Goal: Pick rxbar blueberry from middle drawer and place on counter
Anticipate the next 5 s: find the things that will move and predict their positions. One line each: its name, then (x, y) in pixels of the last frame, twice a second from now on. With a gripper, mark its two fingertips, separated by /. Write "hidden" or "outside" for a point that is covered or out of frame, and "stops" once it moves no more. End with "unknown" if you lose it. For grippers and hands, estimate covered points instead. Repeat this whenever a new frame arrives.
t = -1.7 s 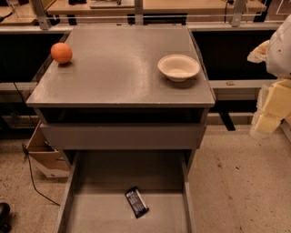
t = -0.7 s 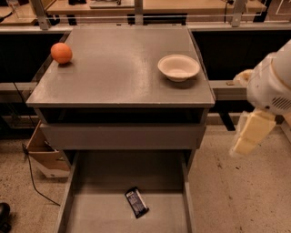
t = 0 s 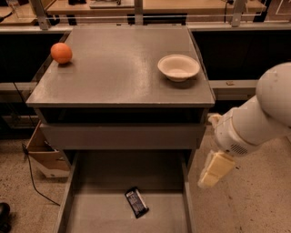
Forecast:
robot gripper with yellow fingers: (203, 186)/(209, 119) (191, 197)/(199, 131) (175, 208)/(186, 145) (153, 222)/(166, 162) (130, 228)/(146, 174) (121, 222)/(139, 172) (120, 221)/(139, 173) (120, 221)/(141, 175) (118, 215)/(140, 174) (120, 212)/(142, 177) (122, 208)/(138, 183)

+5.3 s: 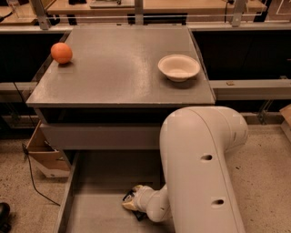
dark blue rxbar snack bar: (135, 205) (139, 204) (140, 202) (140, 199) (147, 194) (156, 187) (165, 177) (180, 159) (196, 135) (193, 129) (185, 111)
robot gripper with yellow fingers: (123, 204)/(134, 188) (127, 199)/(134, 187) (128, 195)/(134, 186) (129, 193)/(134, 185) (136, 186)/(141, 179) (146, 177)/(152, 171) (155, 167)/(161, 162) (169, 147)/(175, 142) (187, 122)/(194, 116) (184, 115)/(191, 110) (176, 97)/(182, 92)

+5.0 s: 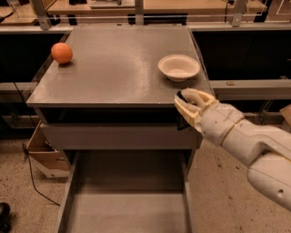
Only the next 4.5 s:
dark blue rxbar snack bar: (185, 111) (162, 83) (141, 72) (122, 69) (110, 74) (105, 79) (100, 87) stops
robot gripper with yellow fingers: (176, 97)/(182, 92) (153, 70)/(161, 63) (130, 58)/(138, 51) (112, 55)/(119, 49) (100, 60)/(107, 55) (91, 70)/(110, 56) (77, 87)/(126, 51) (95, 84)/(146, 47) (140, 76)/(189, 37) (170, 71)/(217, 30)

